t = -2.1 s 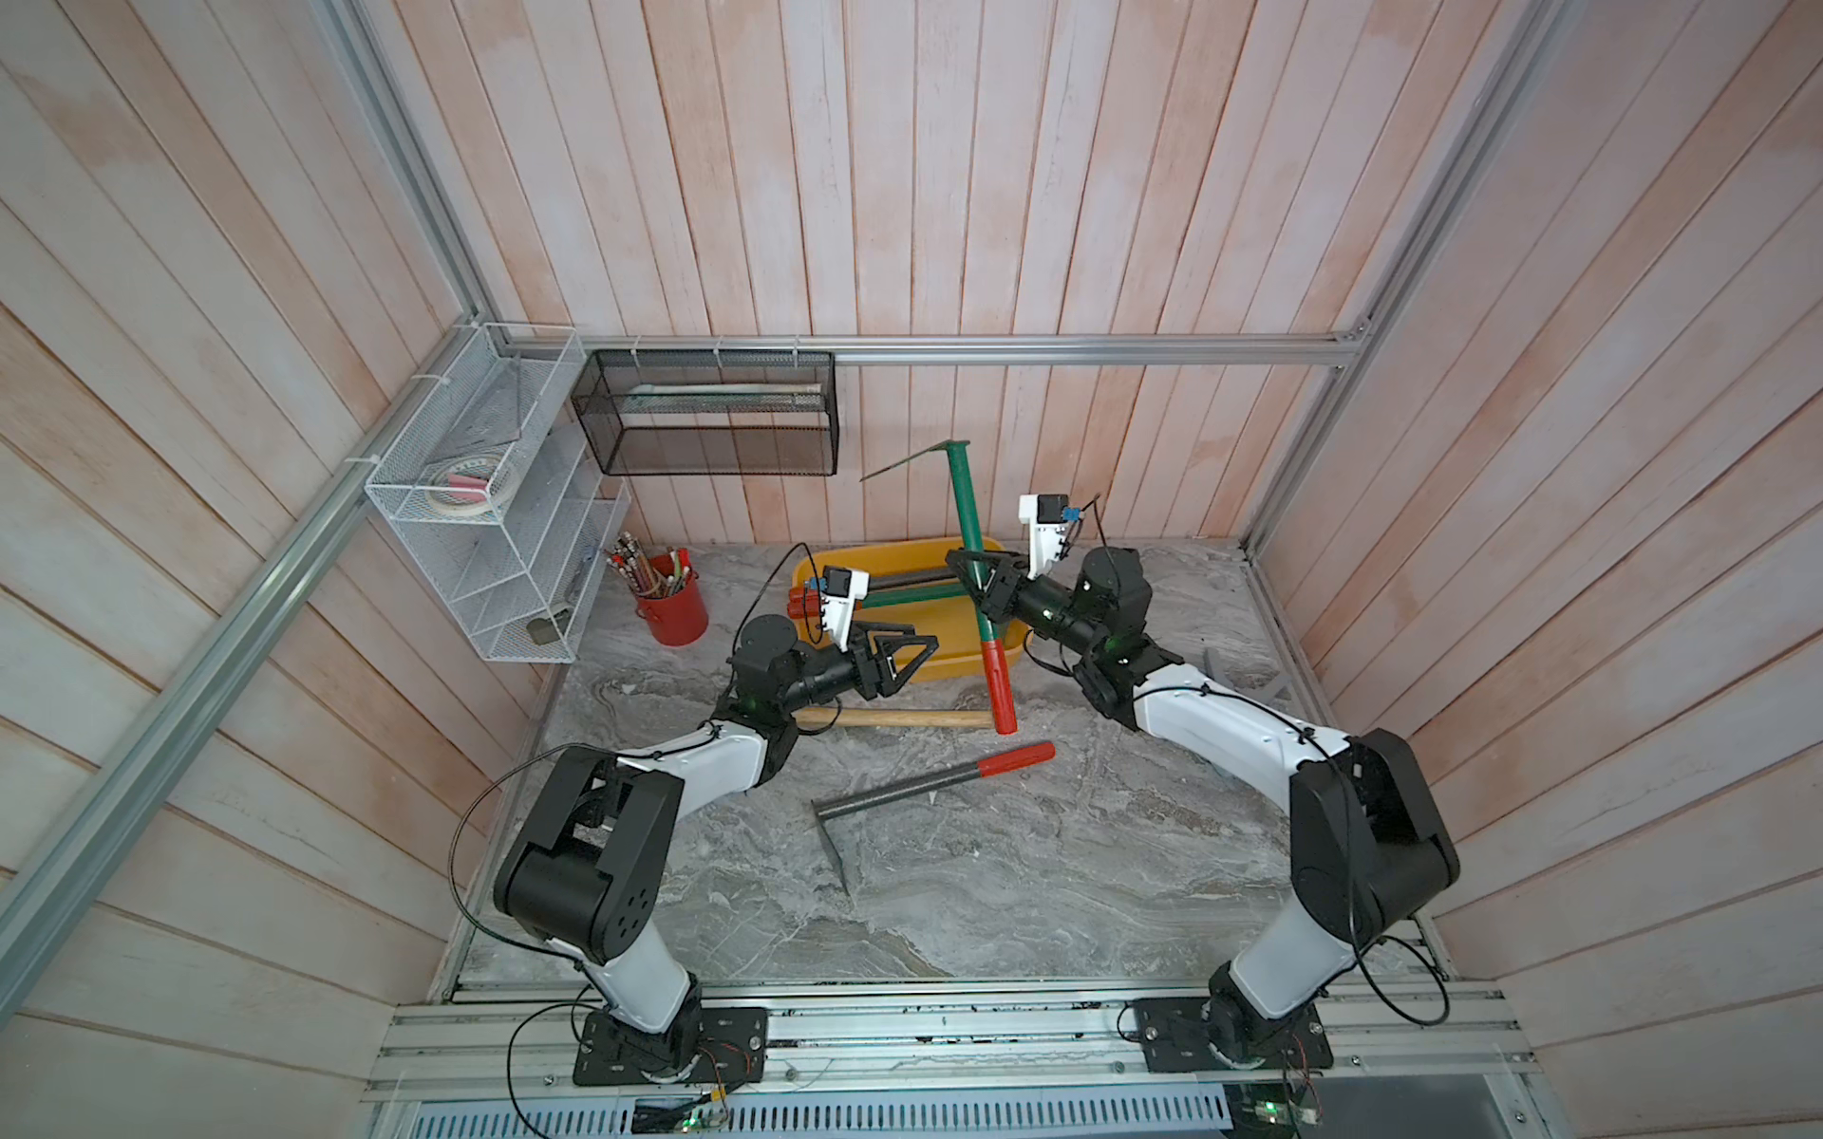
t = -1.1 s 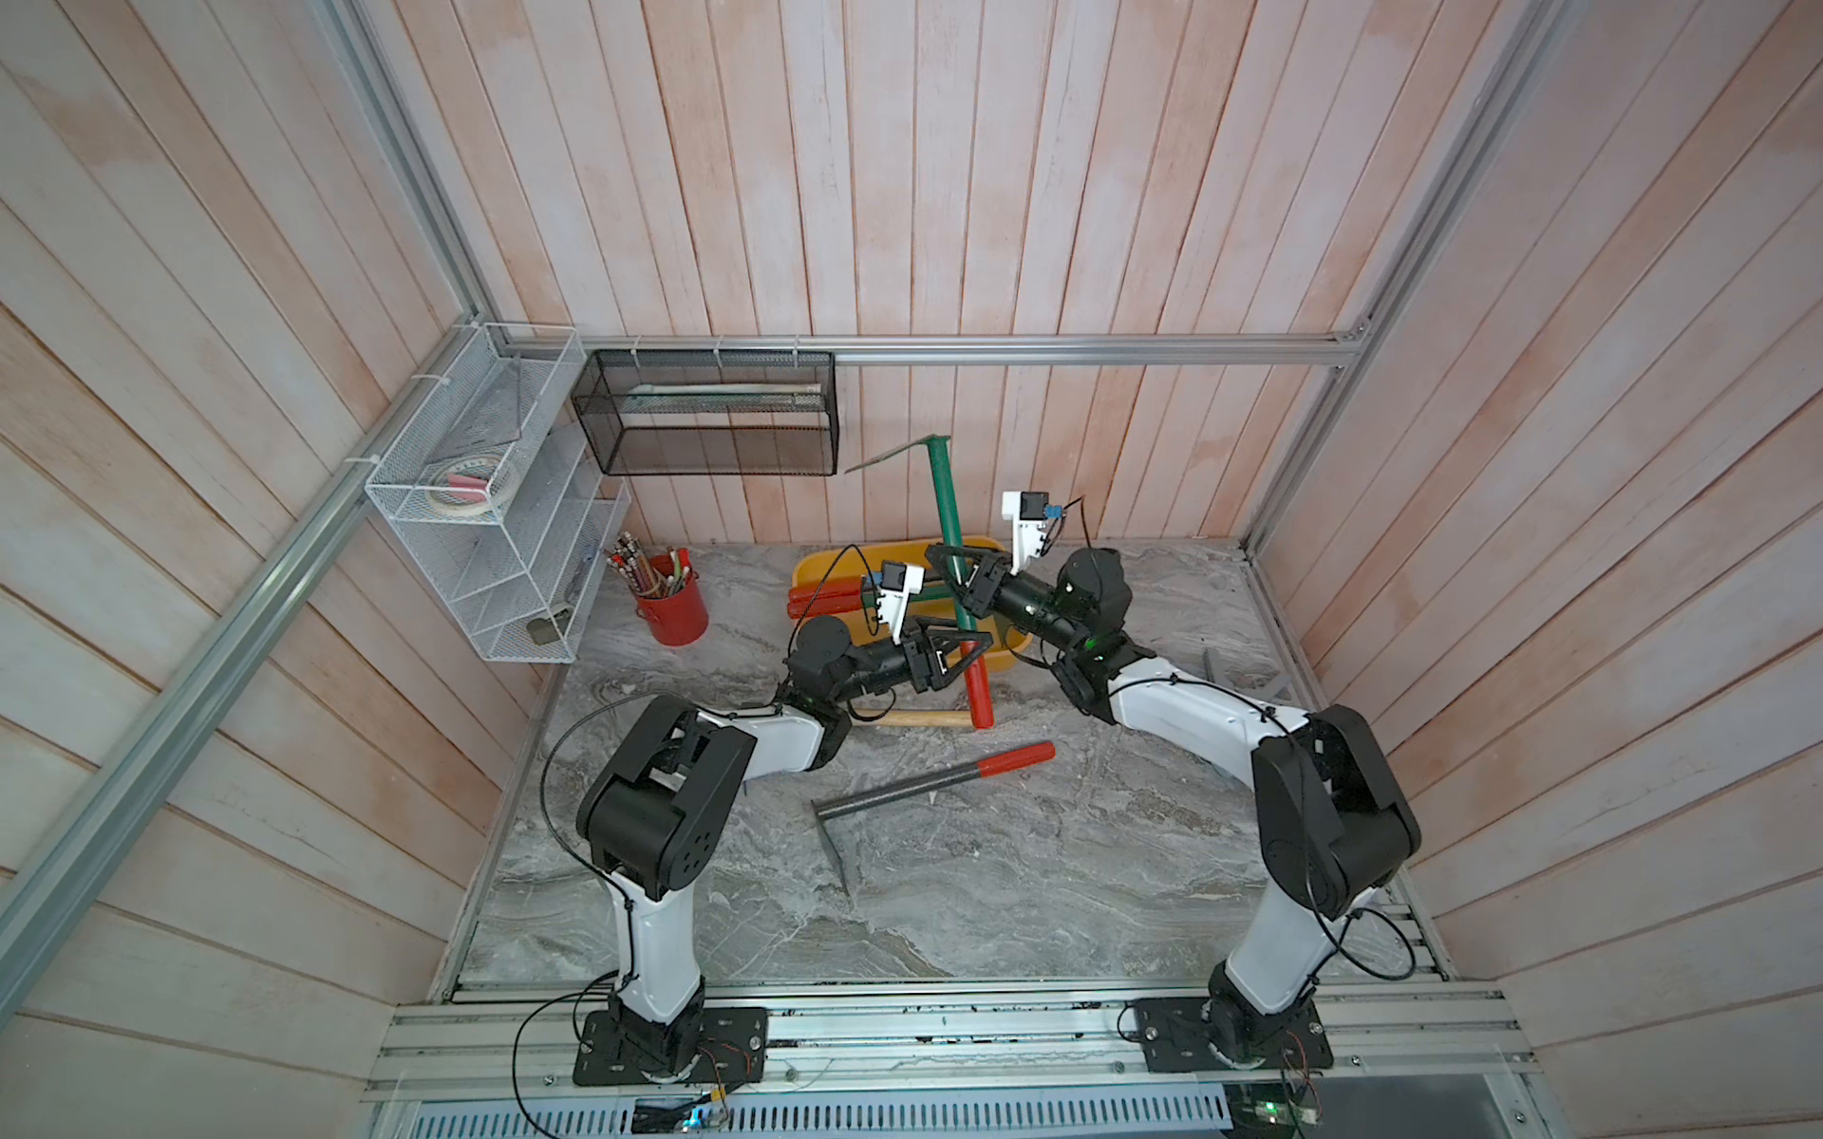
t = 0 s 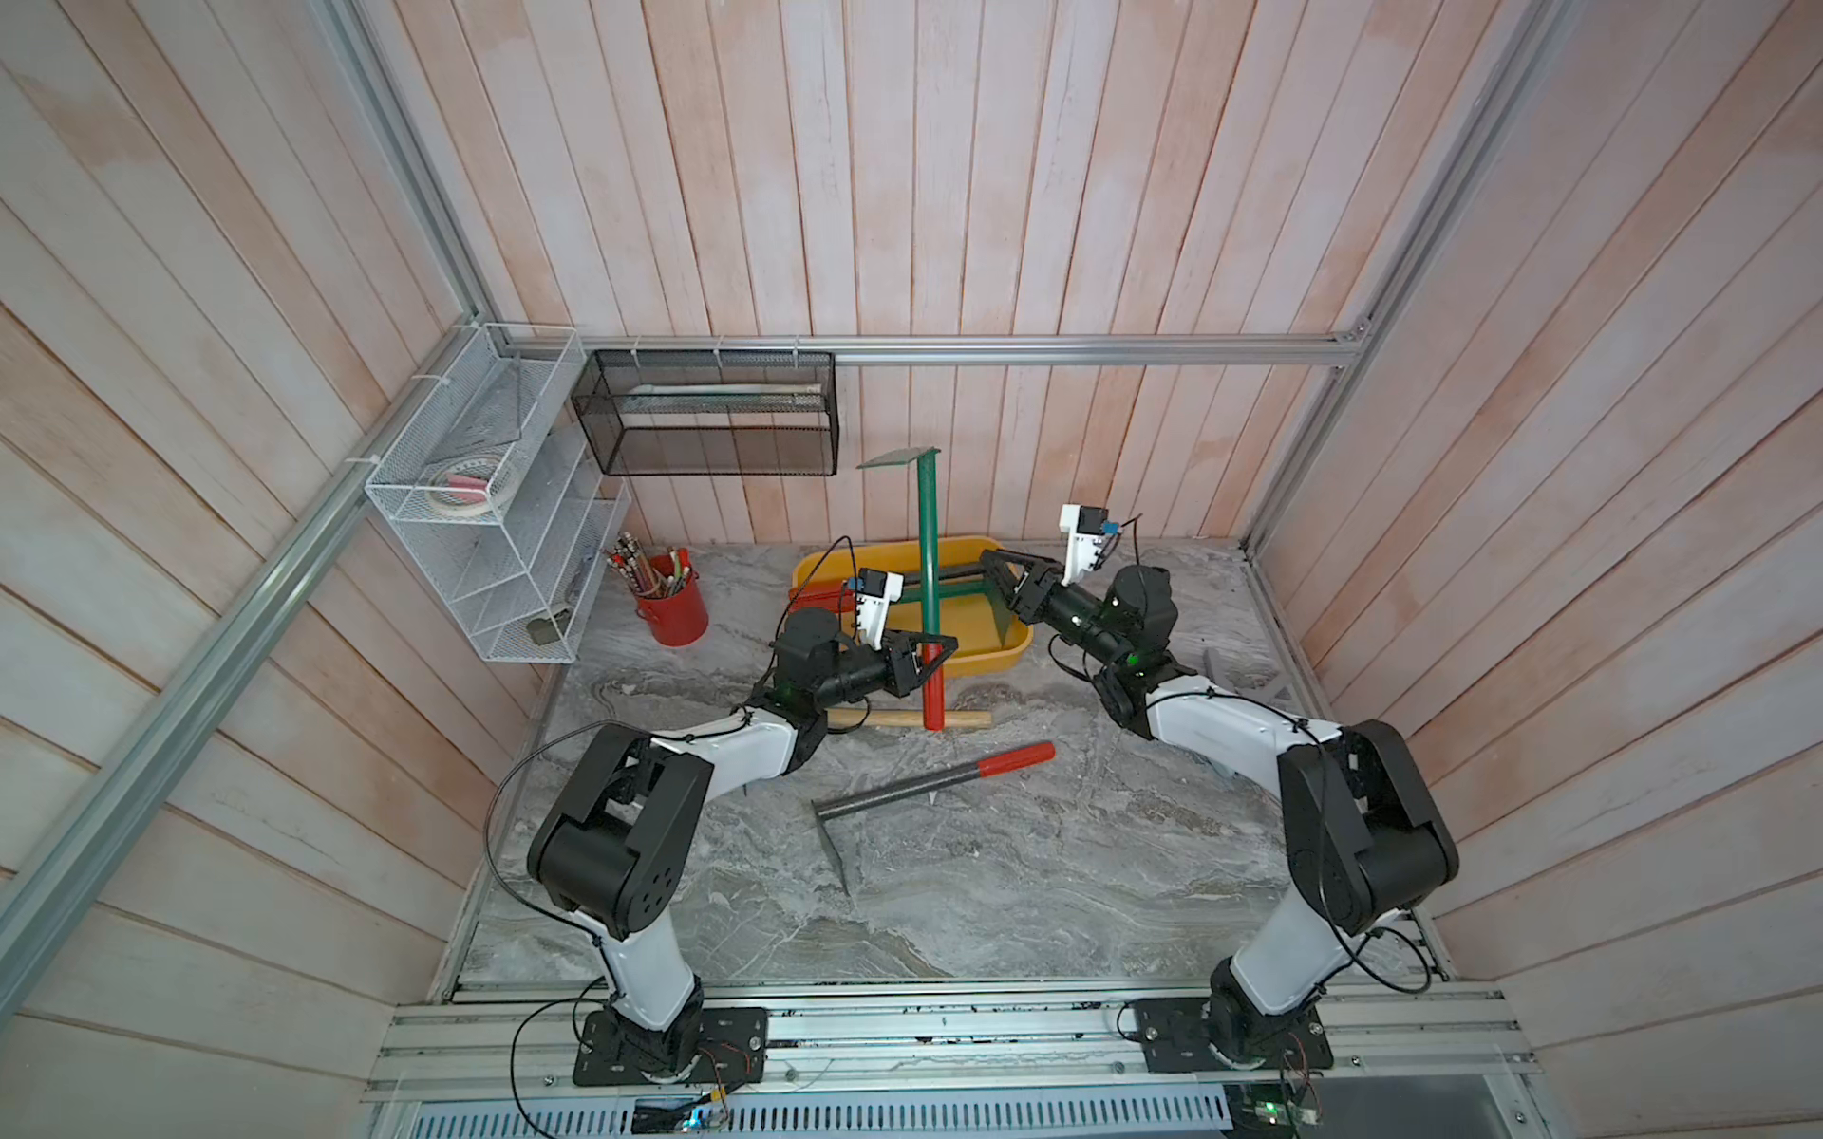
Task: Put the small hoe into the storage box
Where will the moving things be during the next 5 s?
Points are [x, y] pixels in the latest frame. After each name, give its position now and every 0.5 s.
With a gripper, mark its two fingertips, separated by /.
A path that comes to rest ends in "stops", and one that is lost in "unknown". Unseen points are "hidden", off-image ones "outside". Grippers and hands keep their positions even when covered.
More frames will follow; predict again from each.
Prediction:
green hoe with red grip: [929, 575] [917, 575] [909, 601] stops
robot's left gripper: [948, 641]/[956, 643] [881, 636]/[897, 642] [849, 655]/[864, 664] [853, 651]/[867, 663] [859, 652]/[872, 664] [858, 652]/[872, 664] [843, 629]/[872, 652] [798, 584]/[866, 609] stops
robot's right gripper: [982, 555]/[993, 555] [1019, 535]/[1036, 535] [1021, 549]/[1039, 547] [994, 531]/[1015, 524] [970, 559]/[990, 552] [968, 580]/[987, 573] [974, 595]/[975, 595] [980, 607]/[981, 607] [988, 616]/[990, 616] stops

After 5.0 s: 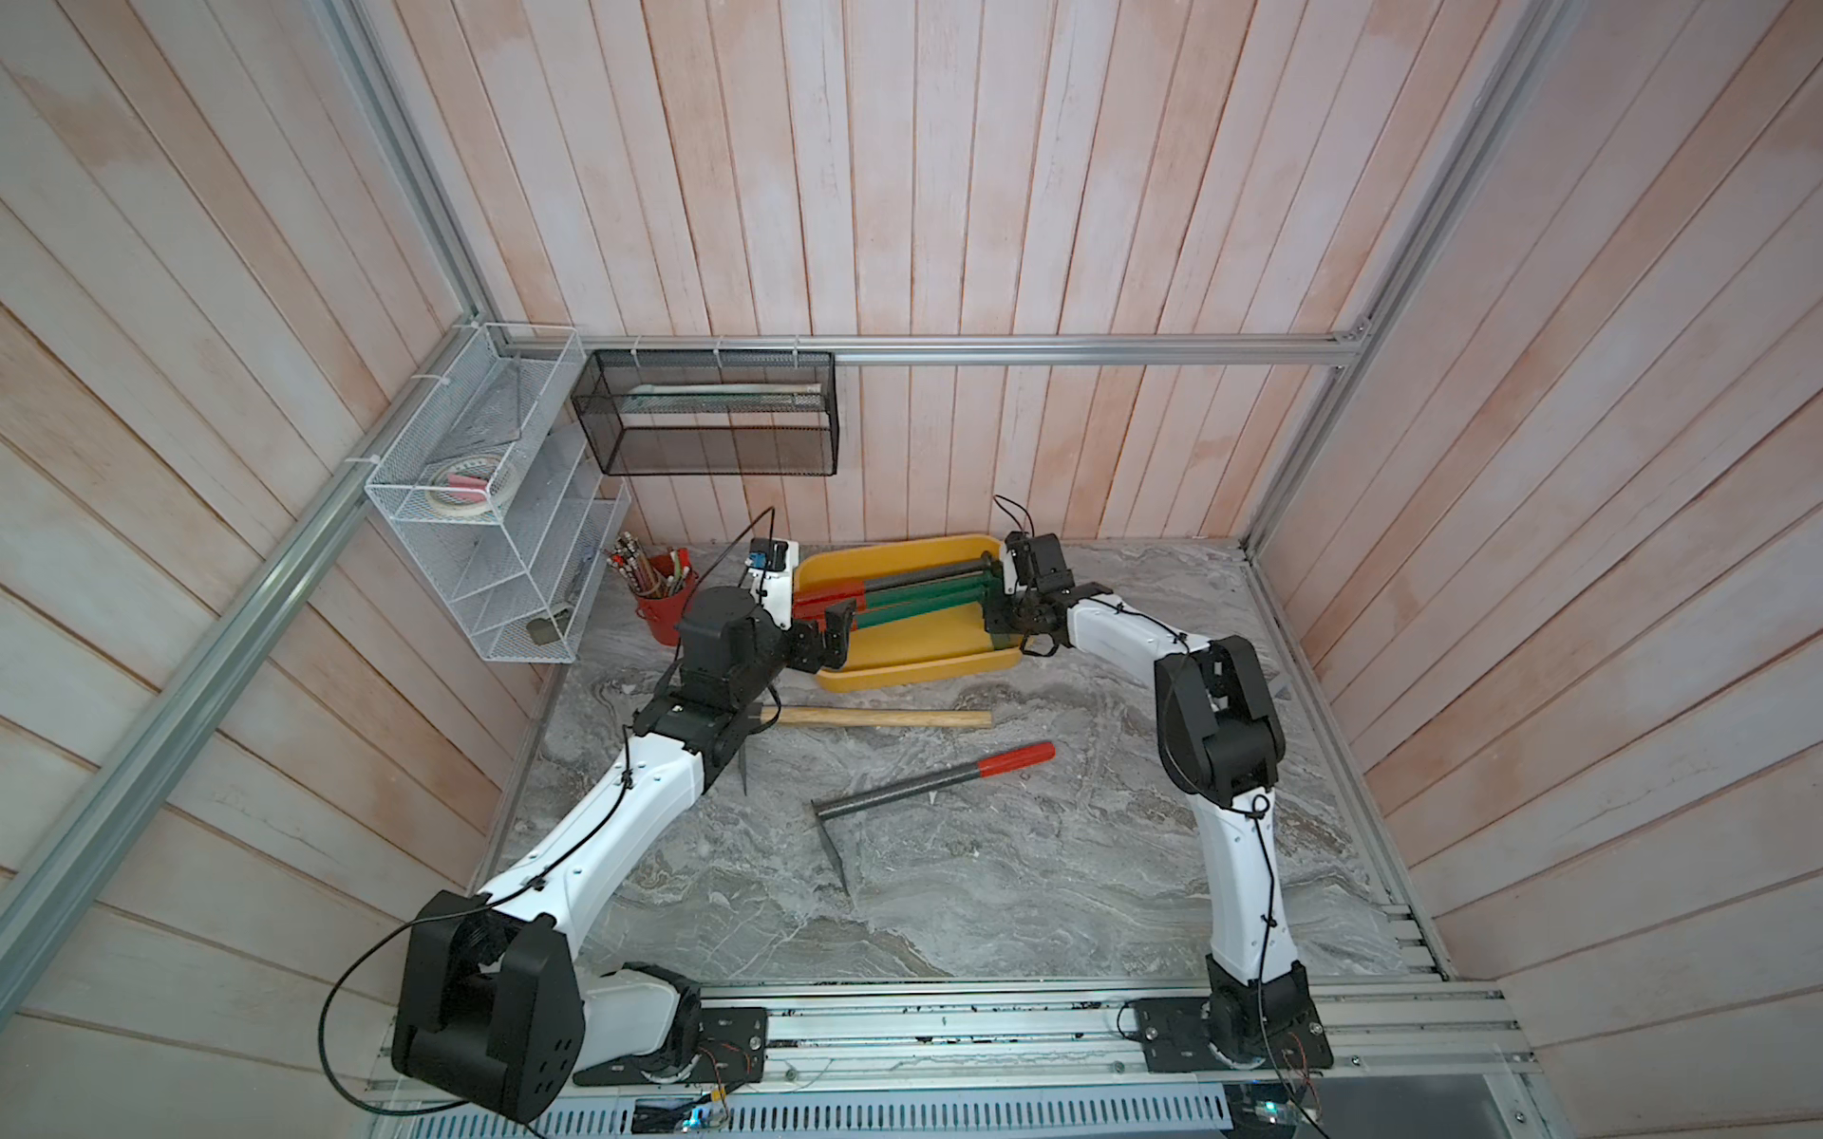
grey metal hoe with red grip: [920, 789] [920, 789] [920, 789] [920, 789] [919, 787] [915, 780] [911, 773] [921, 787] [955, 723] [962, 632] [946, 589]
robot's left gripper: [785, 591]/[853, 605] [790, 594]/[856, 606] [781, 611]/[841, 612] [774, 613]/[834, 613] [746, 613]/[805, 608] [744, 613]/[801, 607] [747, 612]/[805, 608] [747, 614]/[804, 610] [744, 608]/[802, 606] [785, 611]/[831, 620] [877, 642]/[909, 657]
robot's right gripper: [988, 611]/[996, 611] [1002, 567]/[1016, 567] [944, 715]/[959, 701] [918, 790]/[928, 770] [915, 794]/[924, 774] [903, 784]/[914, 763] [896, 786]/[908, 757] [900, 789]/[905, 776] [929, 735]/[937, 723] [946, 617]/[955, 613] [929, 569]/[932, 568]

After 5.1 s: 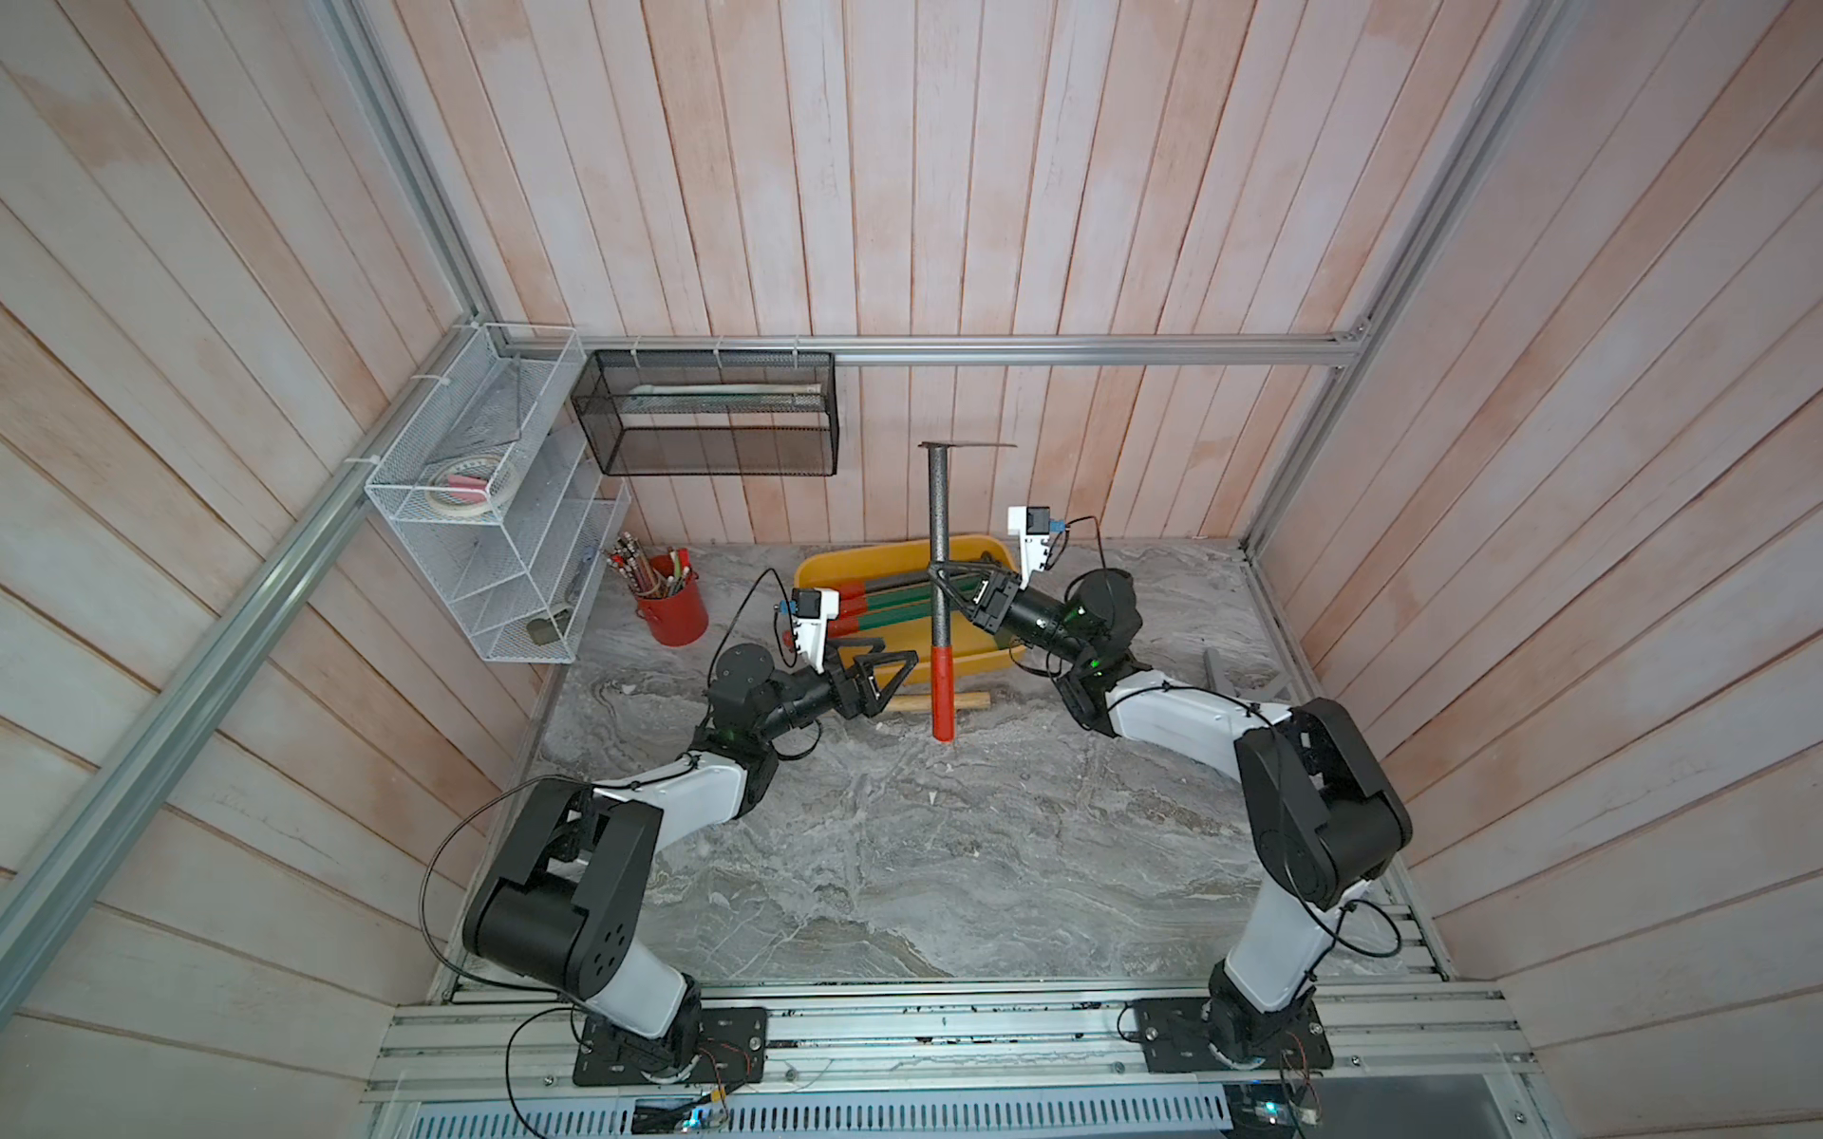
grey metal hoe with red grip: [943, 584] [940, 578] [940, 581] [938, 664] [939, 688] [963, 643] [1006, 615] stops
robot's left gripper: [885, 642]/[916, 657] [929, 643]/[954, 660] [929, 637]/[952, 653] [857, 586]/[891, 607] [847, 589]/[885, 609] [851, 606]/[885, 623] [894, 630]/[934, 652] [949, 660]/[996, 694] [957, 670]/[1003, 704] [963, 676]/[977, 685] [963, 680]/[976, 689]
robot's right gripper: [929, 566]/[931, 565] [929, 560]/[930, 559] [928, 565]/[928, 564] [920, 655]/[920, 654] [922, 675]/[919, 675] [944, 640]/[951, 643] [1000, 615]/[1012, 622] [1010, 607]/[1022, 615] stops

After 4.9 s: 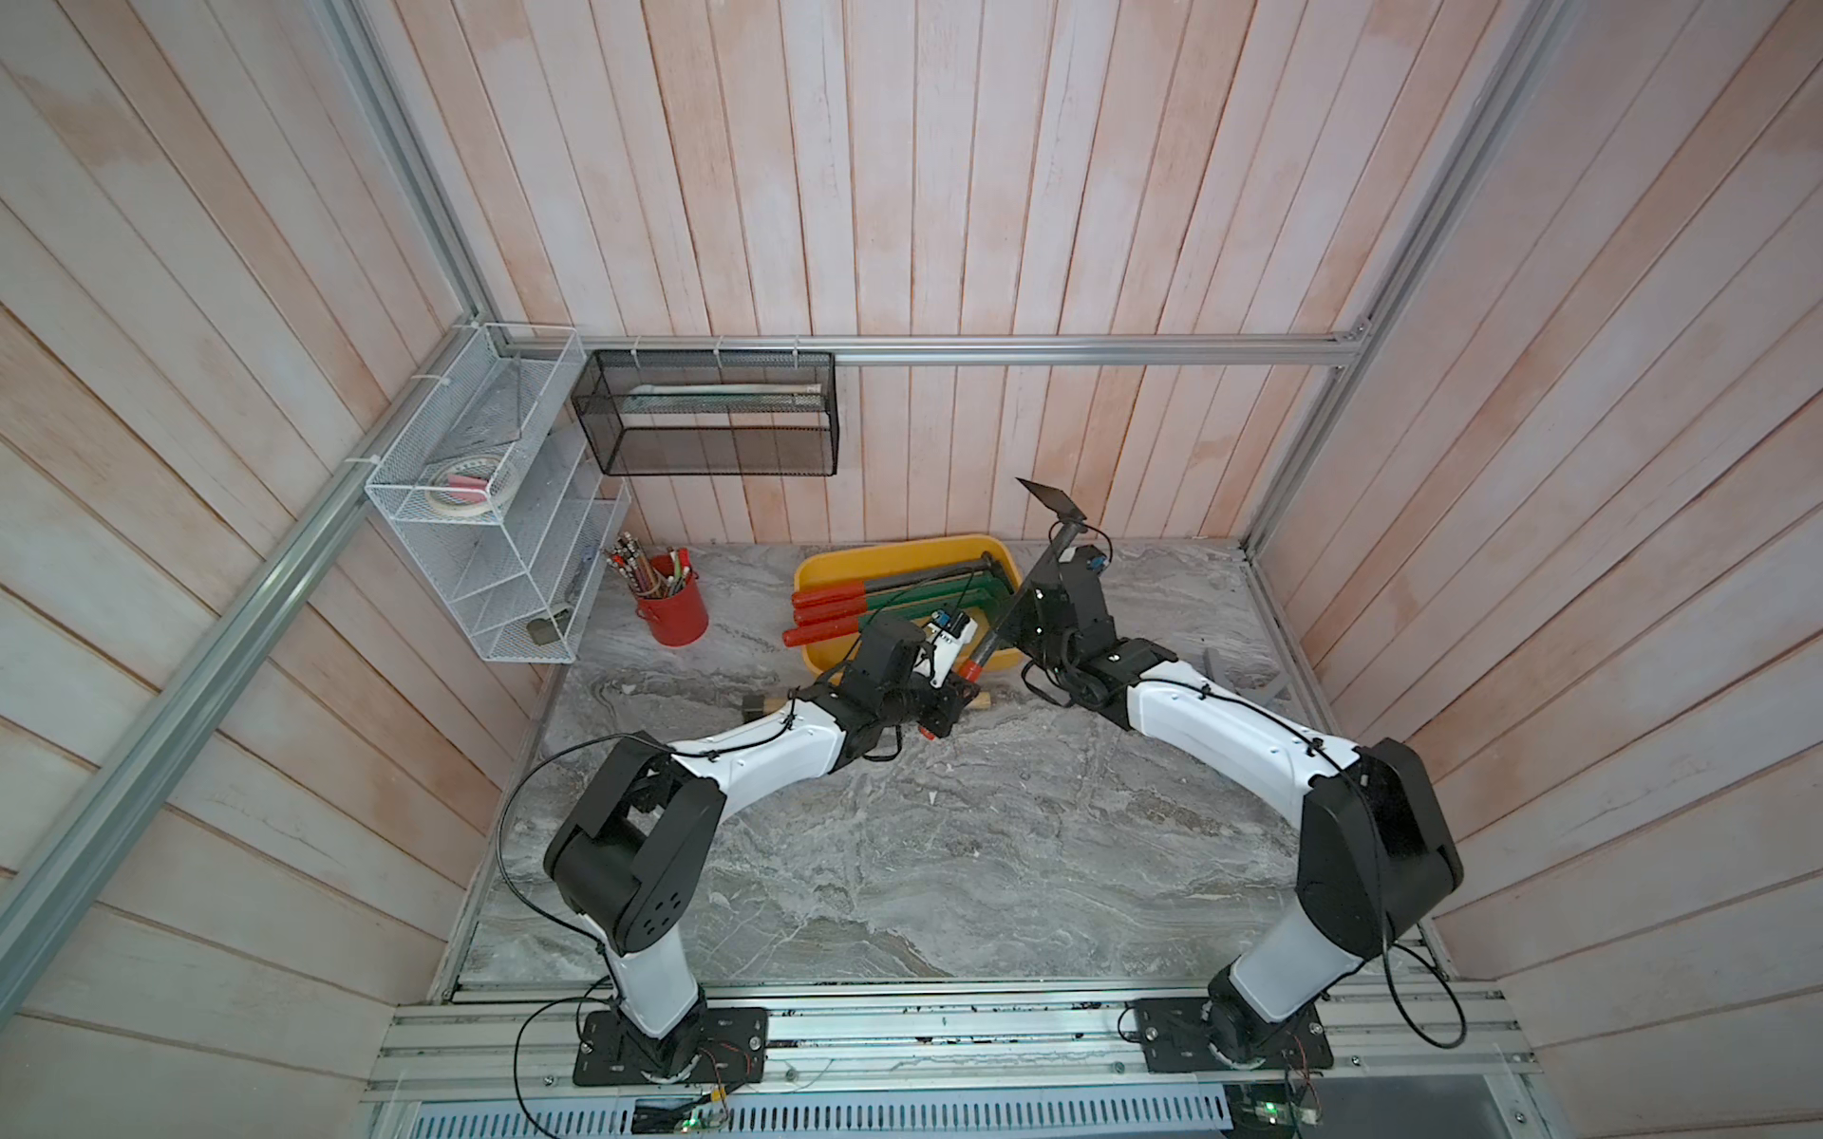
grey metal hoe with red grip: [1008, 601] [1000, 609] [1000, 617] [1004, 629] [1006, 641] [987, 644] [938, 617] [914, 609] [911, 626] [911, 638] [911, 643]
robot's left gripper: [962, 680]/[976, 689] [946, 683]/[960, 691] [944, 686]/[957, 694] [939, 706]/[952, 717] [934, 718]/[946, 728] [920, 697]/[948, 721] [821, 593]/[892, 619] [733, 591]/[812, 592] [737, 598]/[813, 595] stops
robot's right gripper: [1007, 603]/[1019, 610] [1047, 620]/[1068, 634] [1092, 605]/[1116, 612] [1080, 551]/[1107, 544] [1059, 556]/[1083, 546] [1055, 562]/[1061, 559] [1015, 545]/[1017, 545] [999, 563]/[1000, 562] [990, 565]/[992, 565] [992, 584]/[995, 584] [991, 580]/[1010, 575]

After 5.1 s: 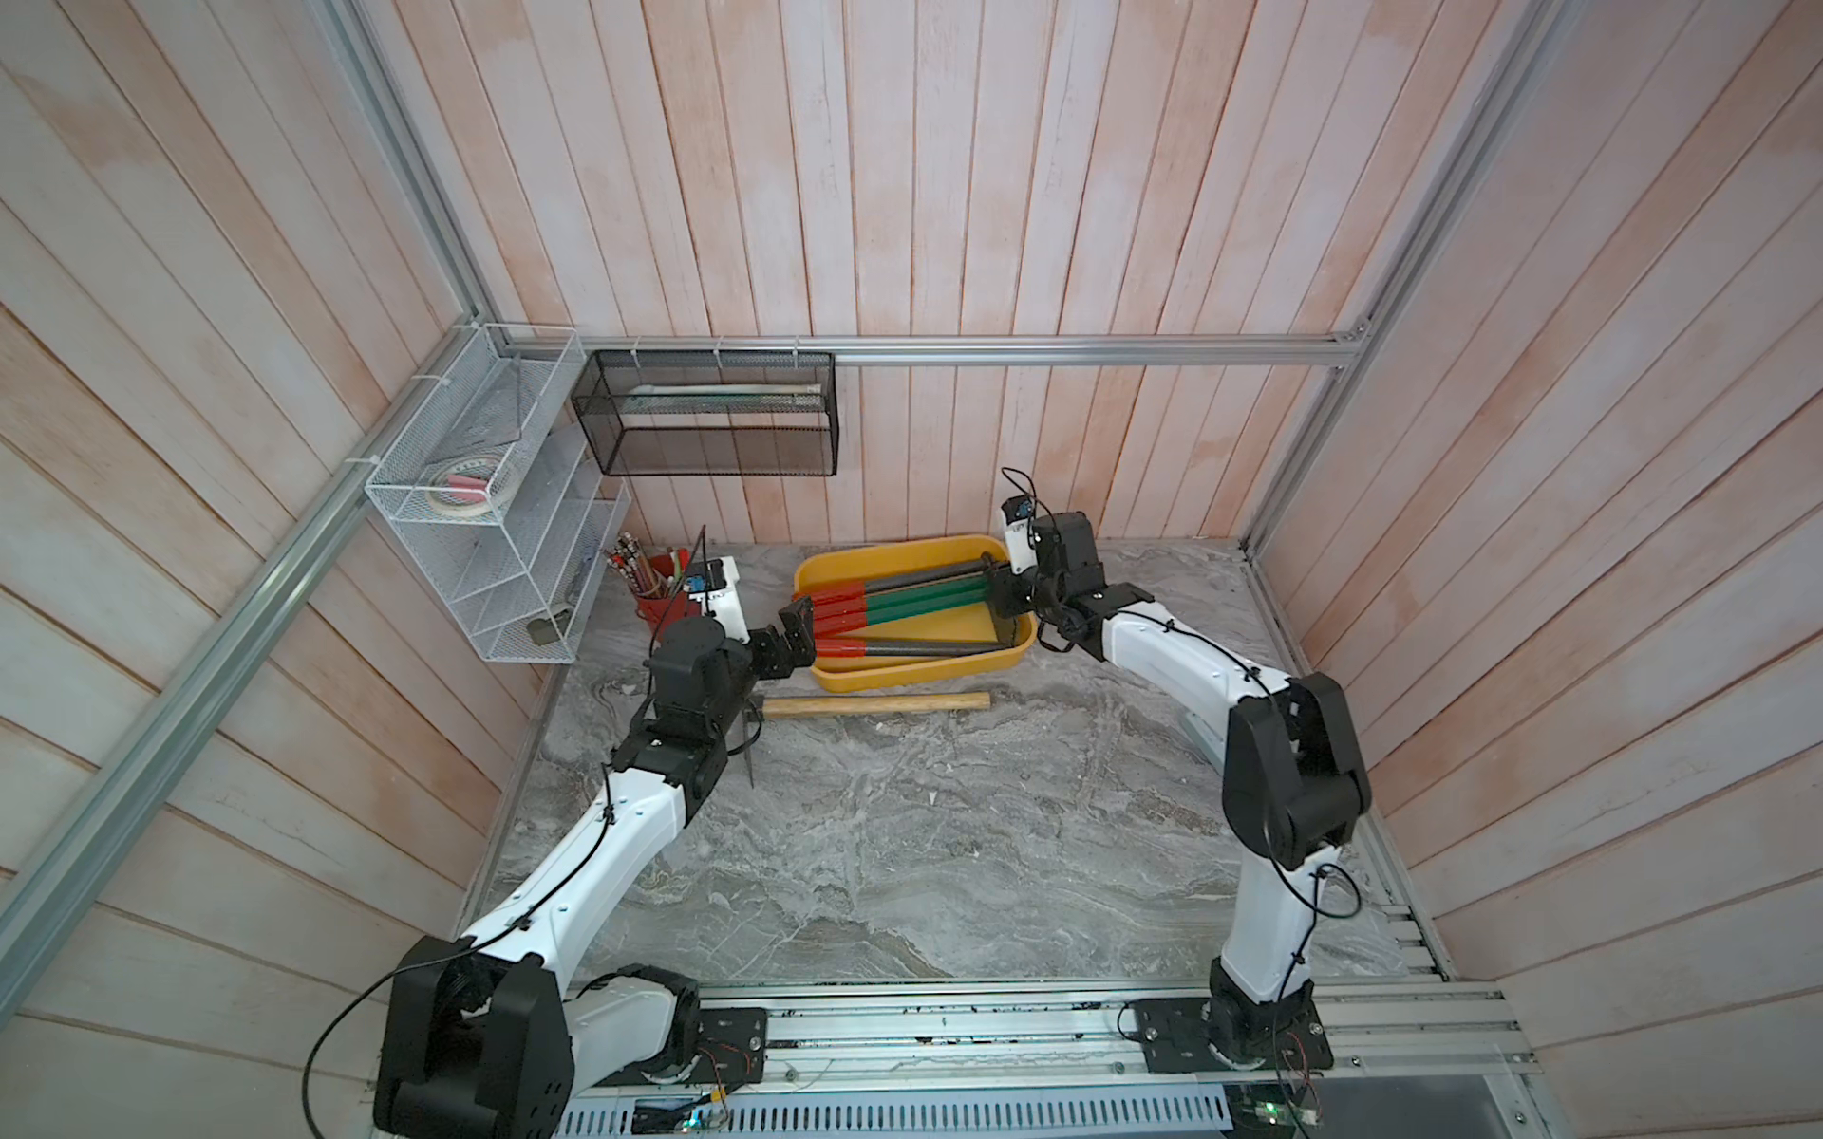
wooden-handled hoe: [855, 706] [855, 706] [855, 706] [855, 706] [851, 712] [841, 730] [842, 736] [851, 734] [861, 727] [877, 703] [913, 644]
robot's right gripper: [986, 575]/[1004, 569] [887, 713]/[898, 697] [911, 716]/[922, 698] [925, 708]/[936, 690] [919, 711]/[928, 695] [920, 776]/[931, 758] [907, 764]/[920, 744] [891, 756]/[897, 744] [914, 767]/[921, 755] [925, 725]/[933, 712] [973, 681]/[984, 670]

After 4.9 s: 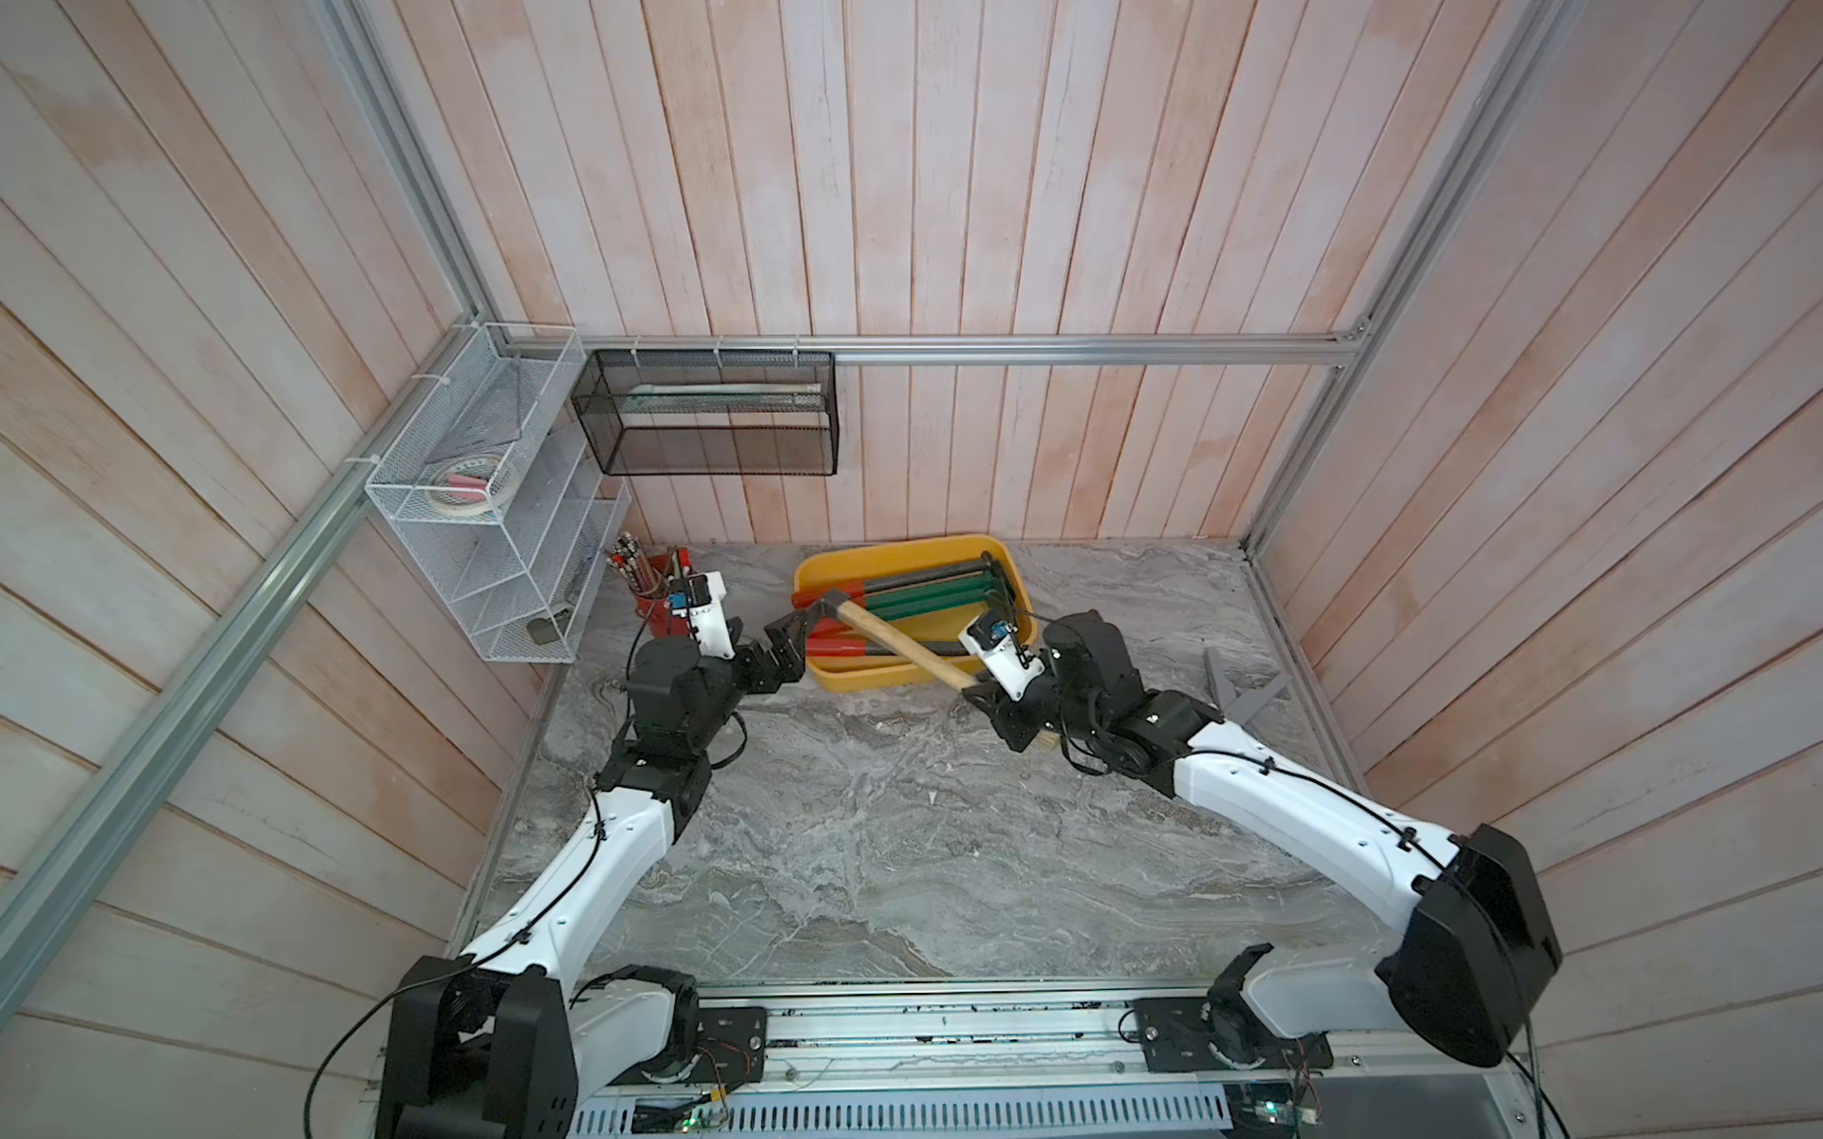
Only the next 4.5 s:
wooden-handled hoe: [911, 652] [923, 589] [917, 601] [903, 603] [902, 606] [880, 626] [848, 654] [833, 641] [829, 633] [860, 646]
robot's left gripper: [743, 621]/[804, 615] [834, 629]/[884, 635] [876, 613]/[910, 615] [892, 587]/[907, 589] [900, 585]/[902, 585] [889, 595]/[896, 595] [846, 633]/[858, 636] [818, 619]/[830, 625] [814, 628]/[825, 636] [860, 644]/[871, 652]
robot's right gripper: [966, 692]/[976, 680] [968, 641]/[980, 634] [959, 656]/[971, 650] [942, 658]/[952, 653] [937, 655]/[945, 651] [944, 630]/[958, 623] [940, 539]/[958, 529] [932, 523]/[950, 514] [918, 557]/[938, 545] [974, 626]/[1001, 605]

